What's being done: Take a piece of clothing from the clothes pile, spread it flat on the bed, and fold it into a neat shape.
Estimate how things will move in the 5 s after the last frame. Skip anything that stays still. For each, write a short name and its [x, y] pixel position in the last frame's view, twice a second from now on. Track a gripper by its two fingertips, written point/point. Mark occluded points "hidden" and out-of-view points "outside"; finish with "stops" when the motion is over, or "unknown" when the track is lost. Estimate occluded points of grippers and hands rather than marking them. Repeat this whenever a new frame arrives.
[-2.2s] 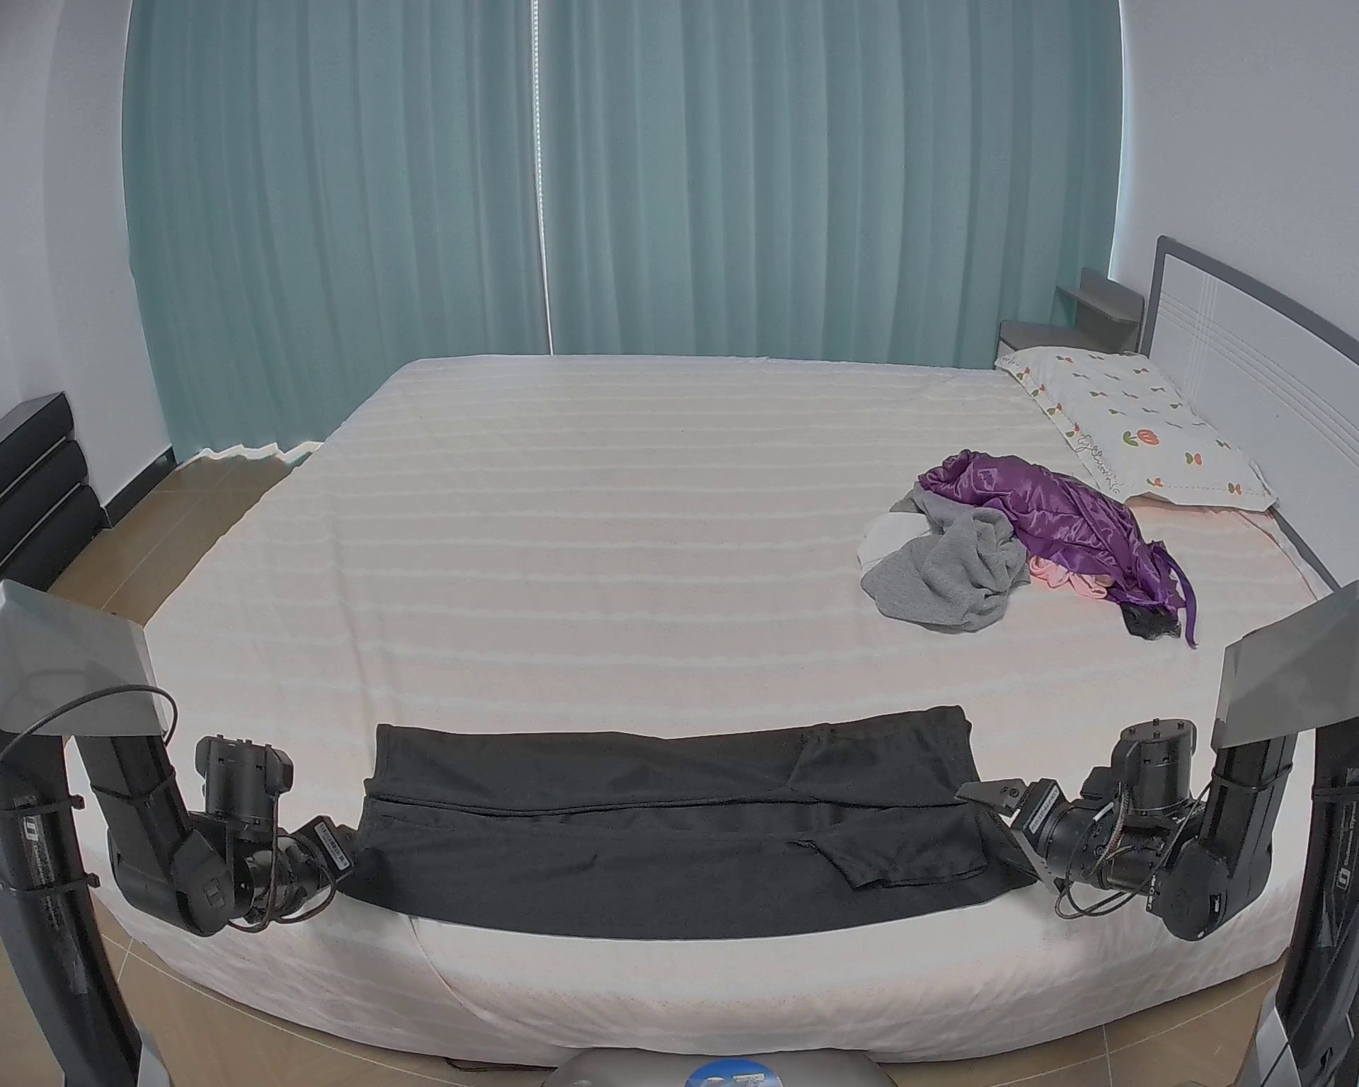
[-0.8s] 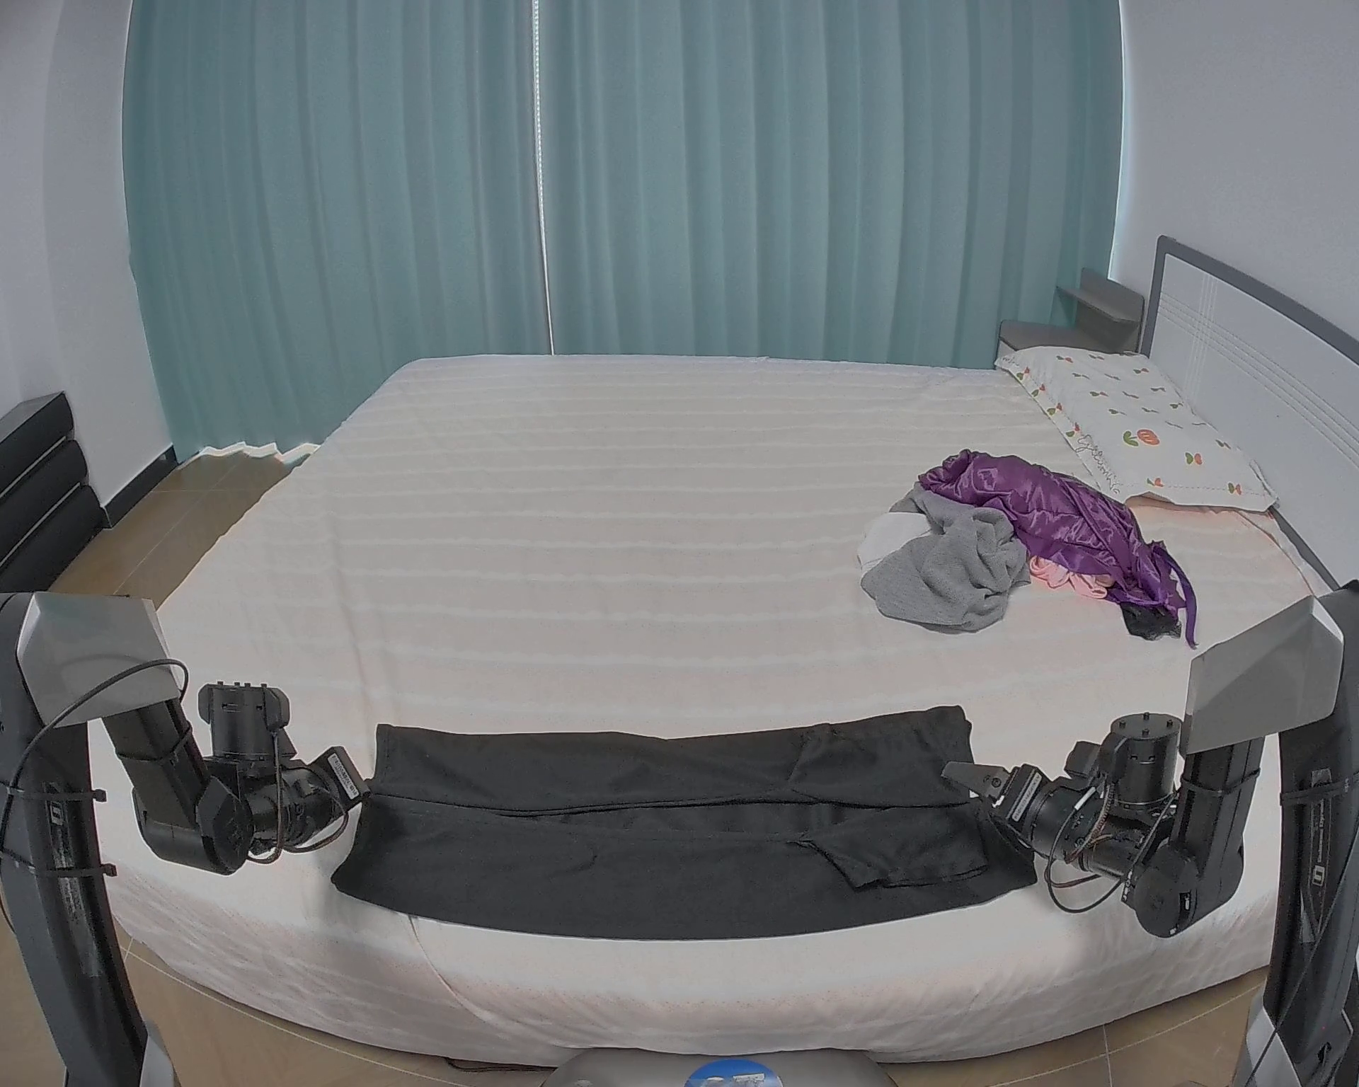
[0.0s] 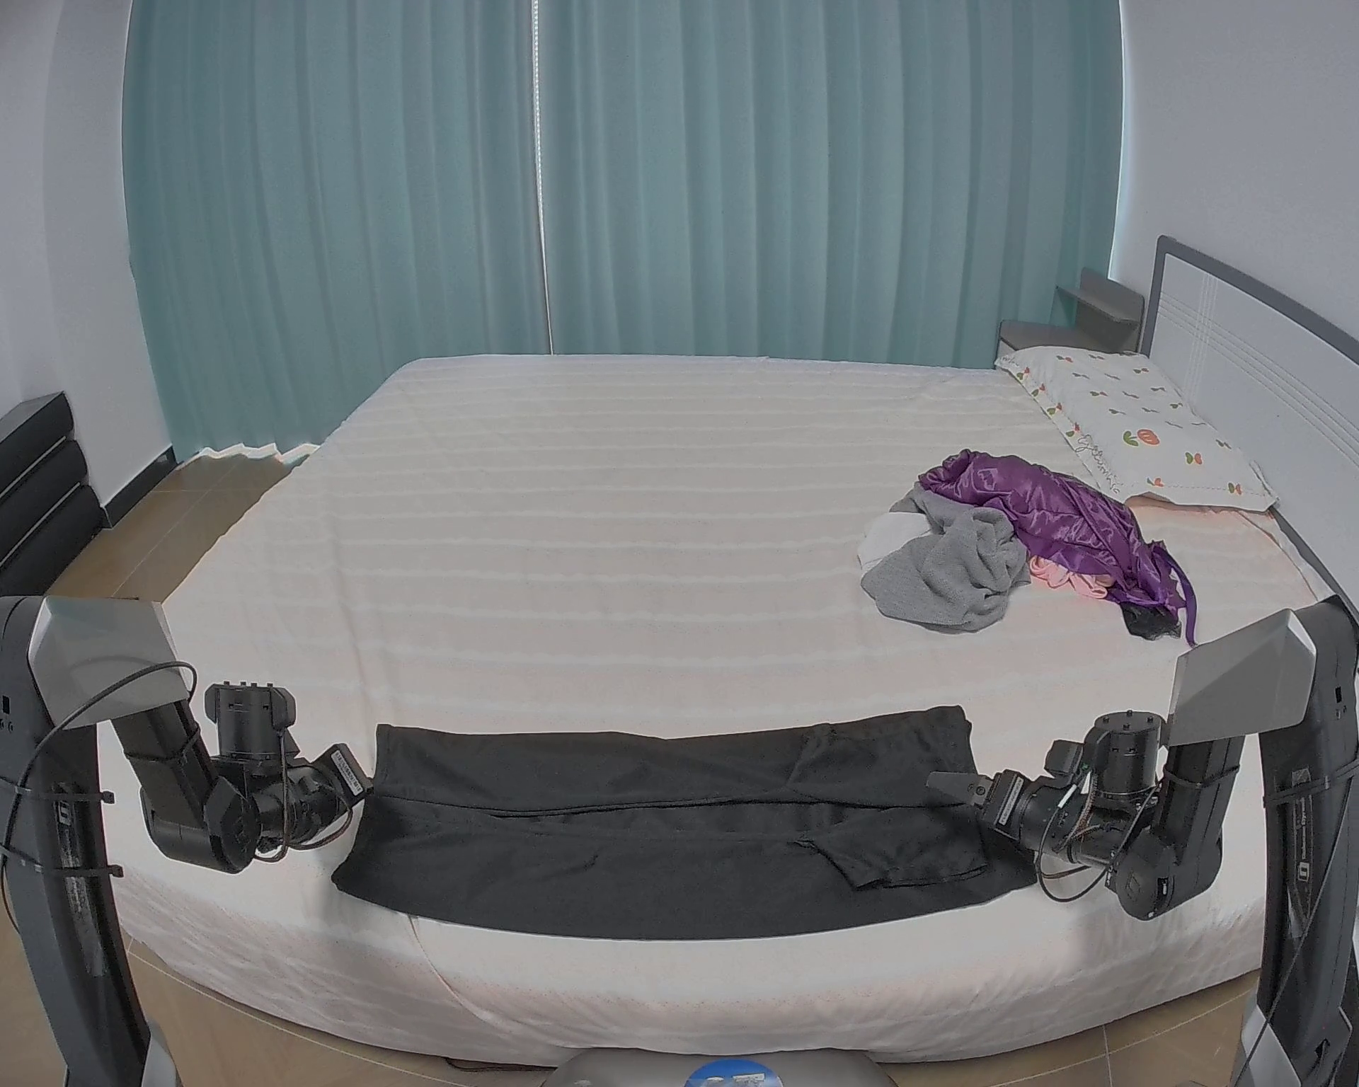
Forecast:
robot's left gripper: [360, 783]/[363, 780] [360, 784]/[364, 782] [361, 784]/[364, 782] [359, 784]/[362, 781] [351, 780]/[355, 778] [351, 778]/[354, 775] [355, 799]/[415, 753] [378, 783]/[382, 781] [373, 787]/[377, 784] [346, 807]/[407, 760] [337, 795]/[391, 740]
robot's right gripper: [934, 778]/[984, 807] [958, 798]/[963, 800] [975, 790]/[978, 791] [979, 786]/[981, 787] [979, 779]/[982, 781] [977, 786]/[981, 788] [952, 774]/[1001, 802] [952, 776]/[1001, 803] [952, 776]/[1001, 804] [954, 746]/[997, 784] [919, 752]/[967, 787]

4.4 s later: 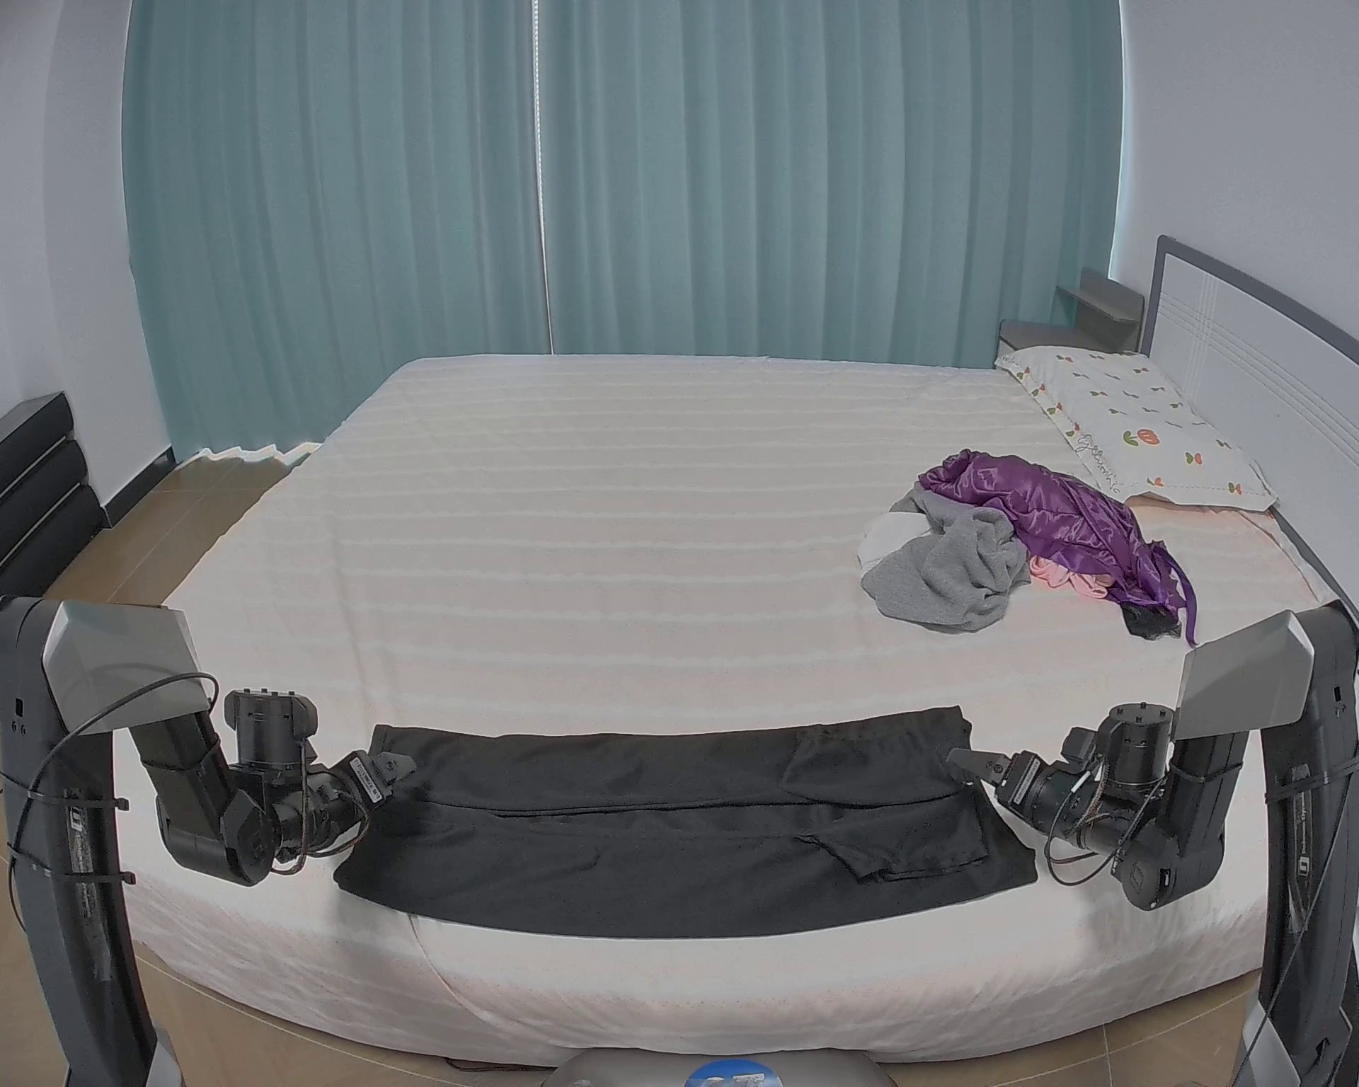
robot's left gripper: [347, 807]/[408, 763] [339, 795]/[393, 741] [337, 795]/[390, 739] [337, 792]/[391, 737] [362, 767]/[421, 723] [371, 778]/[437, 750] [369, 789]/[439, 769] [389, 793]/[433, 782] [406, 783]/[411, 781] [405, 783]/[410, 782] [413, 763]/[418, 761]
robot's right gripper: [954, 757]/[999, 790] [921, 749]/[970, 787] [950, 779]/[953, 781] [950, 776]/[965, 786] [947, 758]/[996, 795] [947, 766]/[996, 803] [946, 771]/[995, 807] [946, 772]/[995, 808] [946, 772]/[994, 808] [982, 735]/[1021, 783] [1000, 724]/[1037, 773]

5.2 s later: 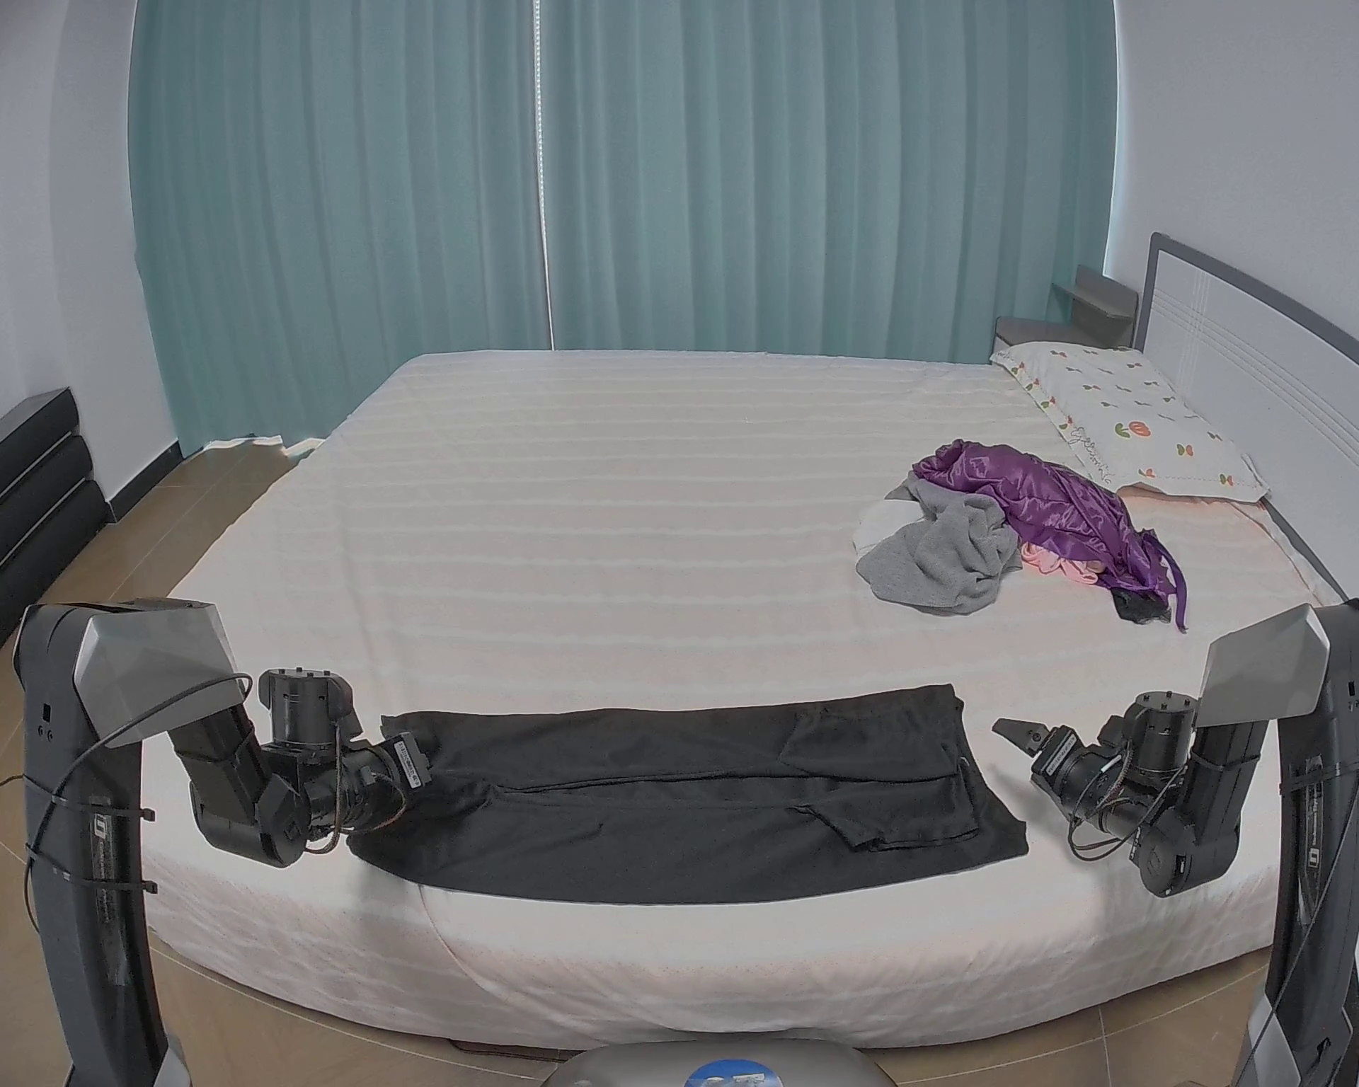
black garment: [686, 800] [675, 796] [639, 796] [597, 800] [554, 804] [520, 807] [519, 806] [519, 805] [525, 806] [561, 814] [611, 820]
robot's left gripper: [417, 761]/[422, 758] [418, 737]/[423, 734] [430, 709]/[435, 706] [482, 700]/[489, 698] [562, 700]/[568, 697] [574, 729]/[616, 715] [546, 729]/[634, 689] [457, 757]/[512, 678] [408, 806]/[441, 717] [399, 816]/[429, 728] [392, 824]/[421, 735]

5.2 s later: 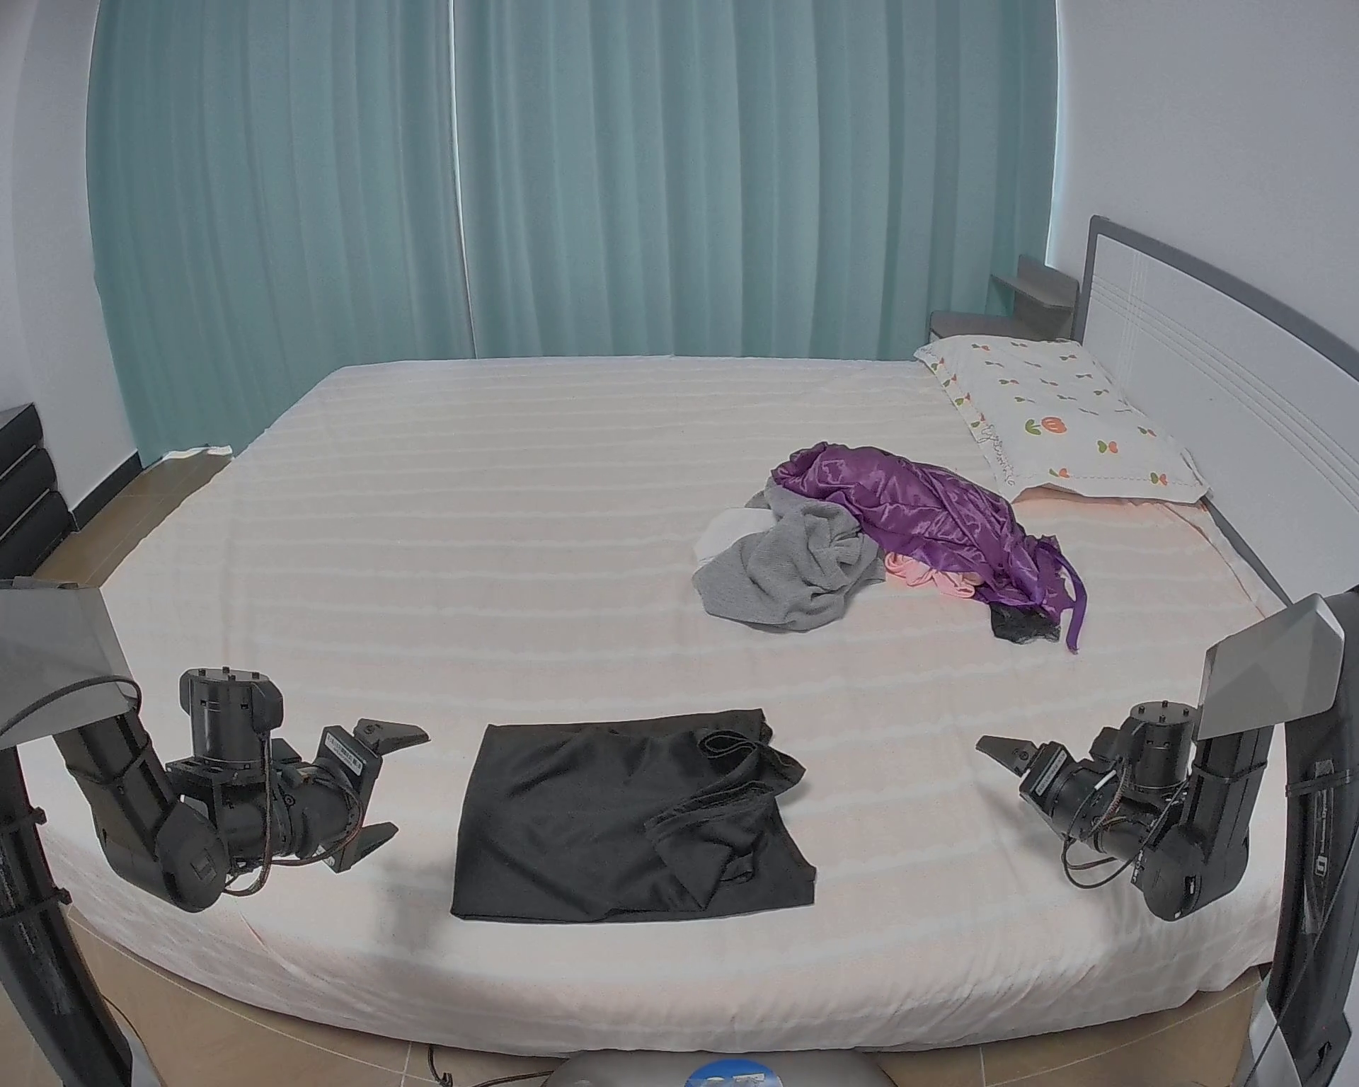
black garment: [635, 822] [726, 822] [744, 829] stops
robot's right gripper: [981, 745]/[1023, 792] [852, 806]/[927, 828] [763, 826]/[858, 820] [804, 847]/[898, 828] [886, 855]/[975, 845] [892, 816]/[976, 817] [813, 810]/[903, 810] [846, 854]/[937, 847] [935, 866]/[1021, 857] [827, 786]/[915, 793] [785, 809]/[855, 810]

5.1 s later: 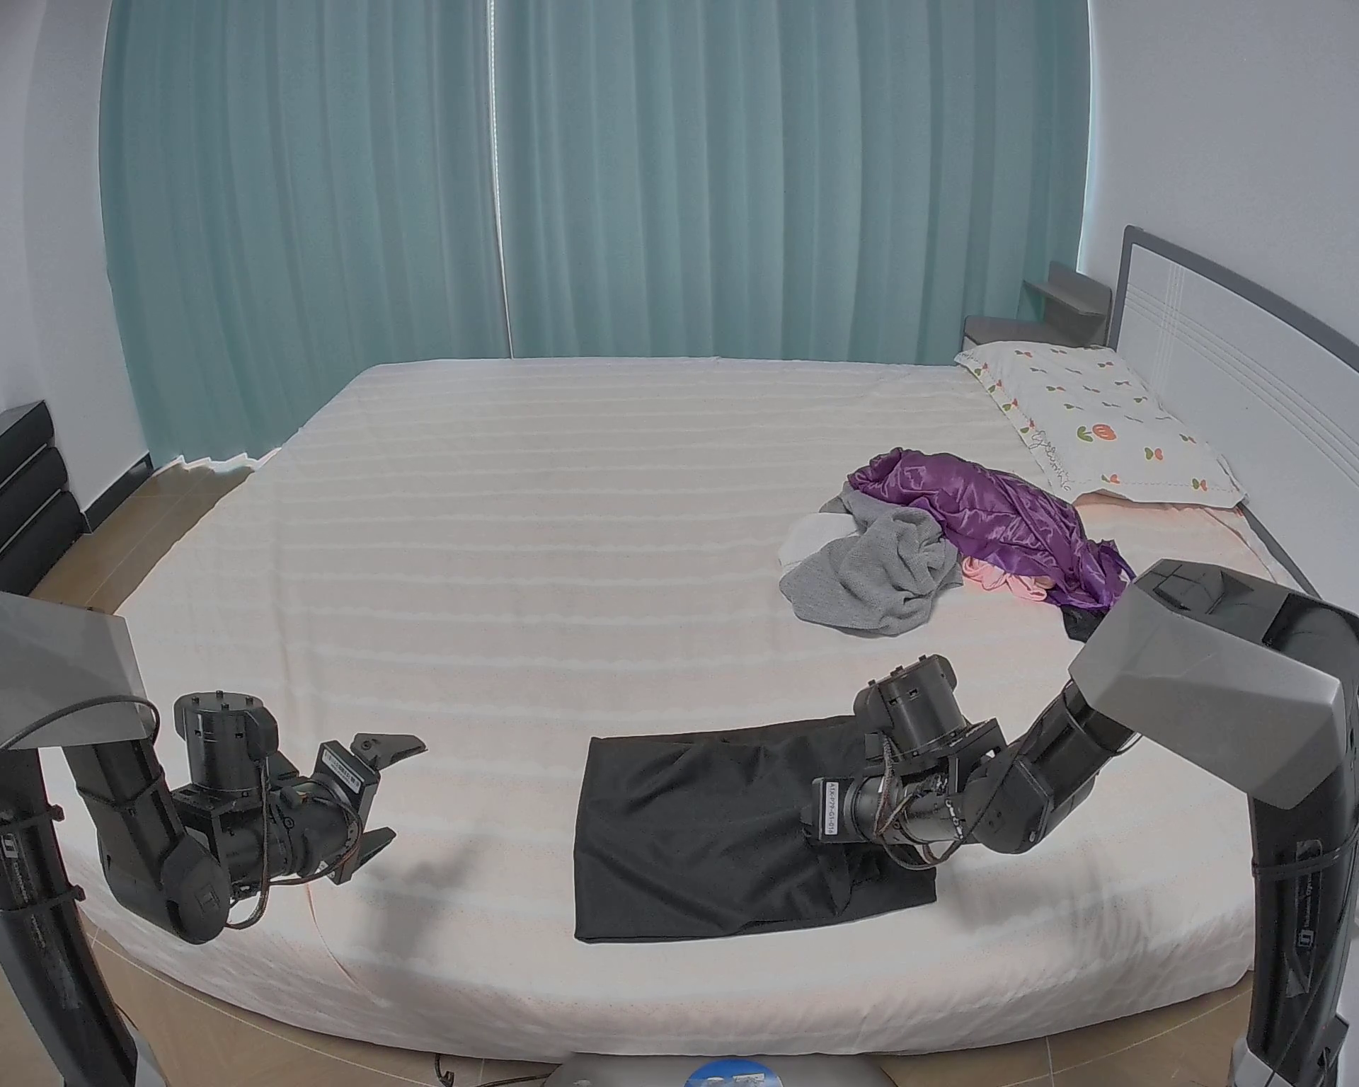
robot's left gripper: [391, 828]/[419, 744] [391, 828]/[419, 744] [391, 829]/[419, 744] [391, 829]/[419, 745] [391, 829]/[419, 744] [391, 829]/[420, 744] [406, 806]/[444, 729] [498, 730]/[552, 659] [545, 736]/[608, 675] [561, 753]/[632, 704] [571, 758]/[638, 716]
robot's right gripper: [810, 813]/[844, 813] [903, 846]/[908, 846] [905, 856]/[988, 854] [878, 833]/[958, 837] [937, 858]/[941, 858] [896, 840]/[970, 848] [851, 713]/[919, 750] [851, 711]/[898, 742] [879, 726]/[882, 728] [898, 719]/[901, 721] [897, 724]/[899, 726]

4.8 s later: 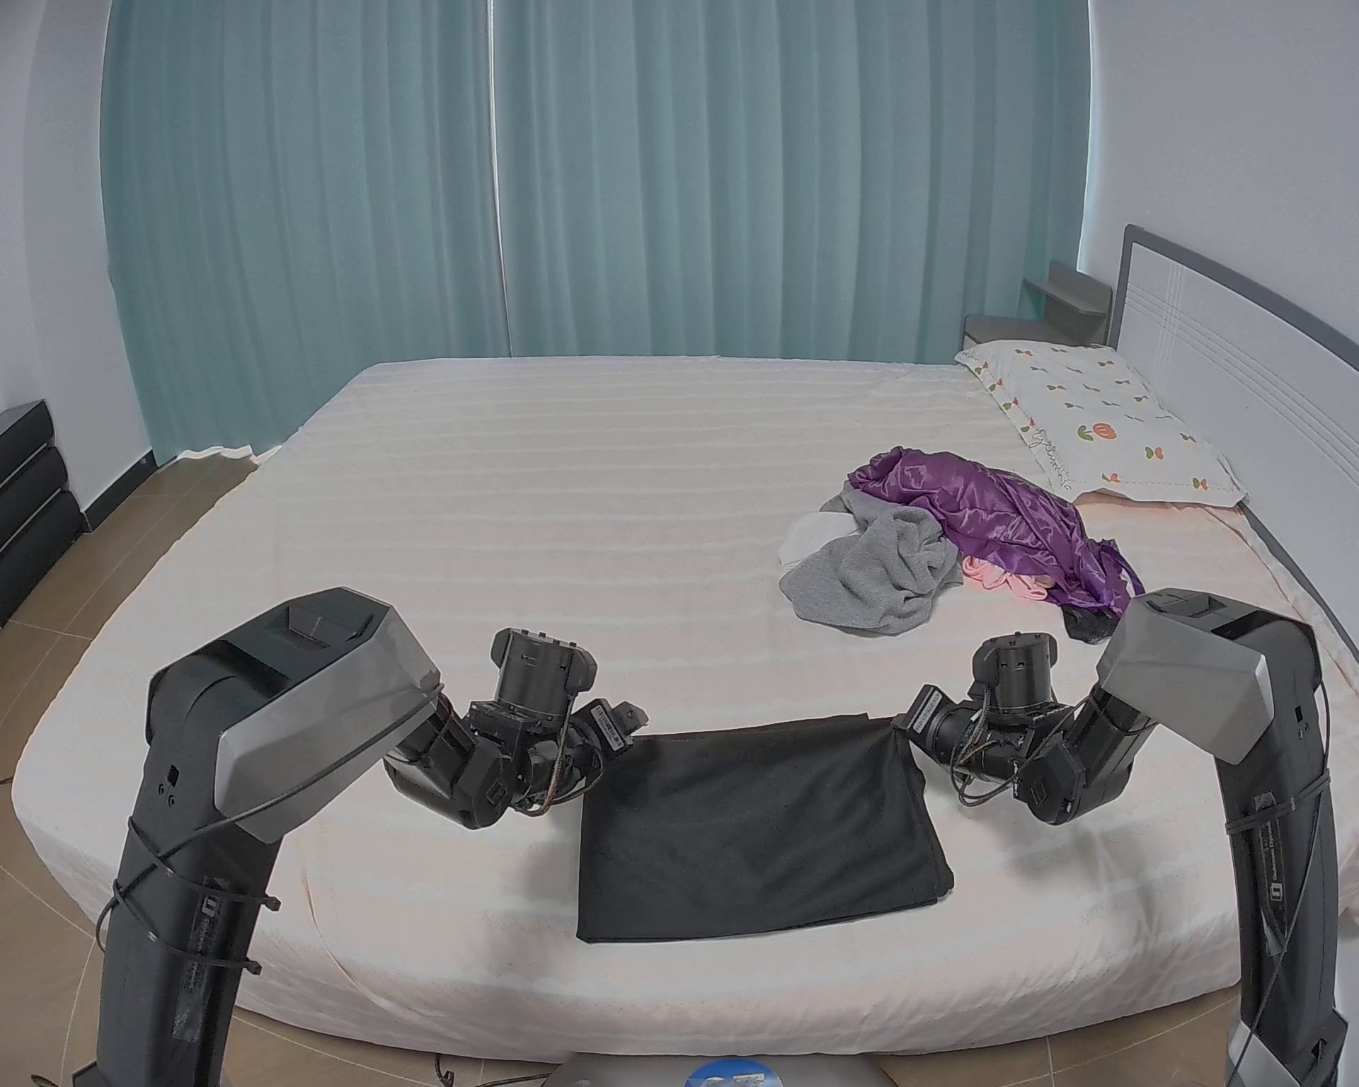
robot's left gripper: [565, 763]/[639, 717] [595, 738]/[600, 735] [581, 725]/[585, 723] [579, 730]/[583, 728] [547, 750]/[614, 698] [533, 751]/[586, 680] [501, 731]/[547, 656] stops
robot's right gripper: [898, 722]/[901, 725] [897, 722]/[900, 724] [904, 719]/[907, 722] [902, 721]/[906, 725] [883, 694]/[934, 742] [900, 778]/[952, 819] [915, 840]/[937, 850] [932, 854]/[935, 856] [928, 856]/[944, 861] [933, 798]/[986, 828] [938, 769]/[984, 810]

